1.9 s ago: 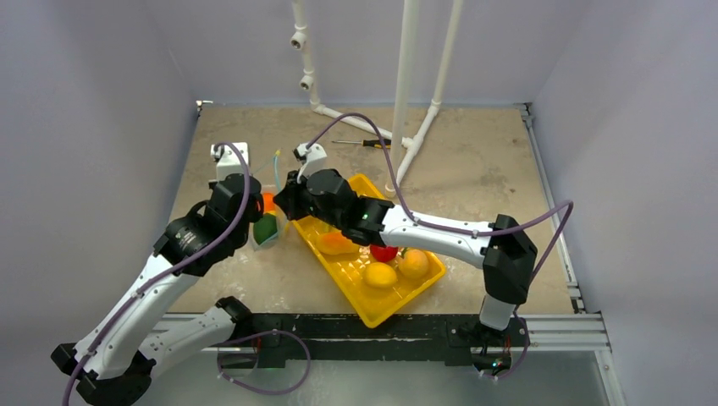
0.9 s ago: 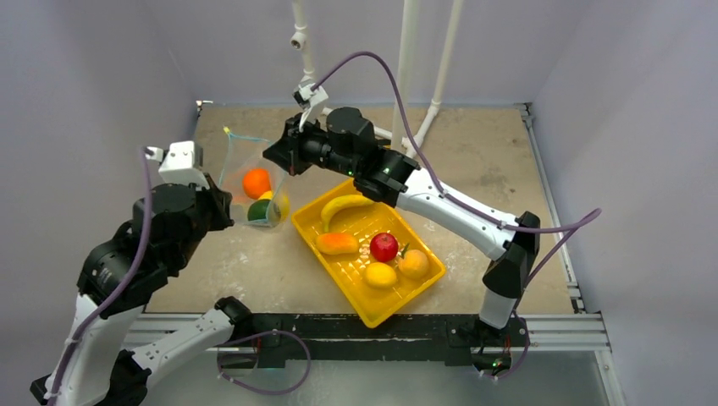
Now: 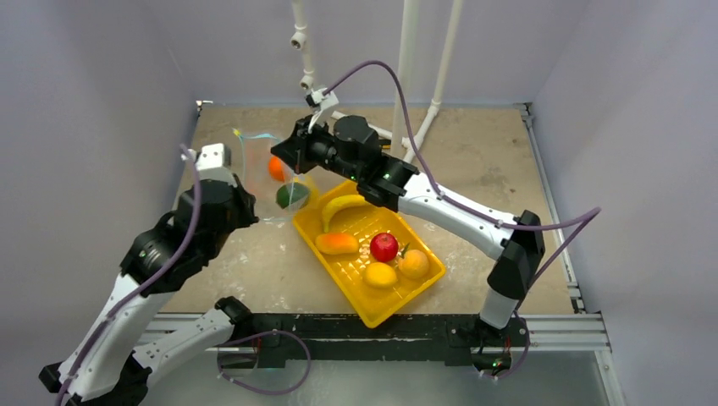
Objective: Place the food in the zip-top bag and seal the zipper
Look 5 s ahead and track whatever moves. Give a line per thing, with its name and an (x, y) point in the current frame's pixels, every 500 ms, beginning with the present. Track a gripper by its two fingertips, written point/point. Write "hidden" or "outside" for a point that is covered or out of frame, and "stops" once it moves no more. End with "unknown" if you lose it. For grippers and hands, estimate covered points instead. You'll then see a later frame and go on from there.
clear zip-top bag: (274, 179) (268, 202) (260, 198) (262, 206) (264, 214) (266, 222) (267, 228) stops
bright orange fruit: (280, 167) (265, 212) (256, 204) hidden hidden hidden hidden hidden hidden hidden hidden
dark green avocado: (293, 196) (274, 232) (266, 229) (266, 232) (267, 236) (267, 240) stops
yellow pepper: (303, 193) (282, 241) (269, 236) (263, 241) (257, 247) (251, 252) stops
robot's left gripper: (251, 196)/(252, 196) (244, 192)/(246, 192) (231, 181)/(232, 181) (235, 178)/(237, 178) (257, 191)/(259, 191) (269, 199)/(270, 199) stops
robot's right gripper: (273, 149)/(273, 149) (281, 174)/(281, 174) (267, 167)/(267, 167) (270, 182)/(270, 182) (287, 210)/(287, 210) (288, 206)/(294, 204) (298, 196)/(320, 193) (333, 211)/(359, 211) (359, 223)/(389, 228) (371, 232)/(402, 239) (371, 241)/(401, 245)

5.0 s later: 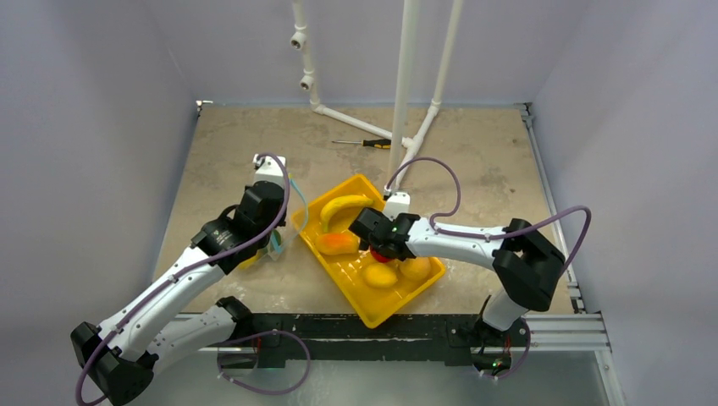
red apple: (383, 248) (379, 244) (364, 223) (334, 199) (315, 206) (296, 213) (286, 218) stops
robot's right gripper: (371, 241)/(401, 245) (373, 240)/(394, 242) (358, 215)/(380, 219) (324, 190)/(346, 192) (295, 192)/(315, 191) (285, 210)/(305, 207) (275, 206)/(304, 201) (287, 201)/(316, 199) (316, 211)/(347, 211) (342, 233)/(374, 234) (351, 259)/(384, 260)

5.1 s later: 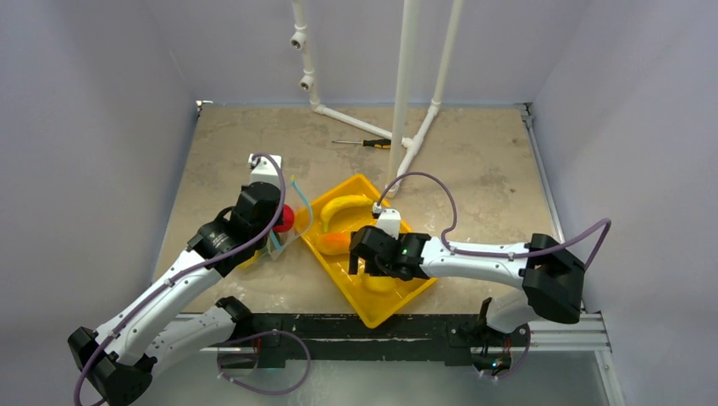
yellow lemon: (379, 279) hidden hidden hidden hidden hidden hidden (295, 199) (285, 224) (285, 232) (286, 235)
robot's right gripper: (353, 264)/(386, 265) (357, 281)/(390, 280) (360, 280)/(391, 280) (359, 270)/(380, 272) (345, 254)/(366, 256) (321, 223)/(343, 224) (300, 192)/(322, 191) (283, 204)/(303, 202) (272, 224)/(294, 219) (277, 229)/(306, 222) (304, 223)/(335, 221)

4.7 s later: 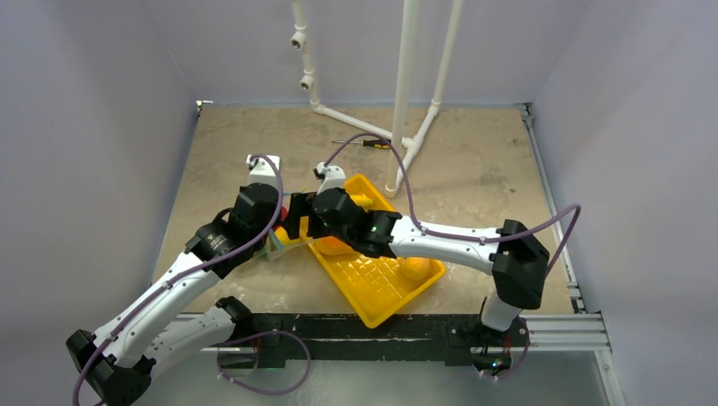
orange peach with leaf: (415, 266) (415, 266) (415, 266) hidden hidden hidden (416, 266) hidden (415, 264) (405, 260) (397, 257)
robot's right gripper: (284, 223)/(314, 217) (325, 229)/(357, 231) (361, 243)/(394, 249) (376, 243)/(409, 251) (382, 247)/(416, 255) (365, 244)/(398, 250) (356, 228)/(390, 235) (382, 238)/(415, 247) (386, 244)/(420, 252) (385, 248)/(419, 254) (346, 221)/(379, 226)

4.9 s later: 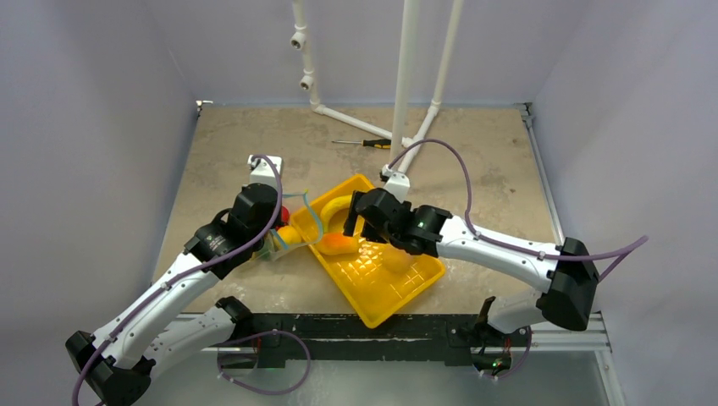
orange peach with leaf: (397, 257) (400, 257) (402, 257) hidden hidden hidden hidden (337, 193) (305, 212) hidden hidden
robot's right gripper: (347, 224)/(380, 229) (368, 233)/(402, 241) (383, 248)/(416, 256) (380, 249)/(412, 257) (382, 252)/(409, 258) (379, 245)/(401, 251) (358, 215)/(382, 220) (327, 196)/(351, 197) (292, 217)/(315, 214) (276, 225)/(298, 220) (267, 223)/(295, 214)

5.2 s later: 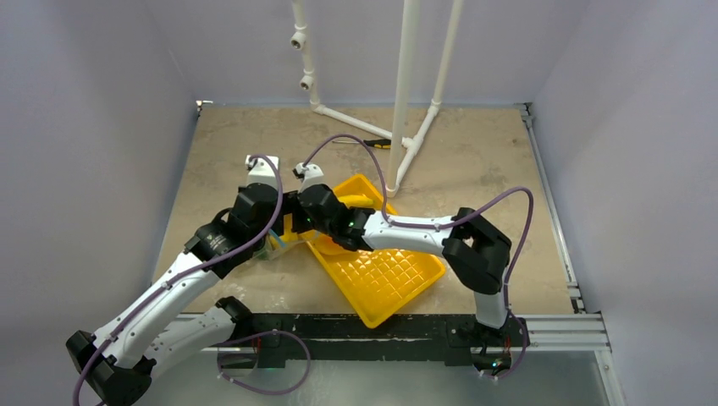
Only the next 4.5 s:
yellow lemon: (284, 237) (285, 237) (285, 238) (285, 238) (285, 239) (282, 238) (279, 242) (275, 247) stops
orange peach with leaf: hidden hidden (286, 211) (285, 211) (285, 211) (284, 209) (277, 214) (269, 220) (267, 224) (271, 218)
dark green avocado: (264, 244) (264, 244) (264, 244) (264, 244) (264, 244) (264, 244) (275, 241) (290, 236) (289, 240) (290, 235)
yellow pepper: (245, 255) (245, 255) (245, 255) (245, 255) (245, 255) (245, 255) (261, 256) (283, 257) (282, 261) (286, 256)
robot's left gripper: (267, 200)/(269, 200) (271, 200)/(272, 201) (271, 201)/(272, 201) (272, 200)/(273, 200) (272, 200)/(273, 200) (272, 200)/(273, 201) (258, 193)/(259, 193) (244, 205)/(245, 205) (249, 213)/(250, 213) (254, 215)/(256, 215)
robot's right gripper: (267, 222)/(295, 213) (276, 216)/(302, 210) (294, 215)/(320, 212) (309, 227)/(333, 226) (305, 240)/(322, 238) (308, 234)/(308, 234) (294, 205)/(294, 205) (292, 199)/(292, 199) (292, 210)/(292, 210) (295, 214)/(295, 214)

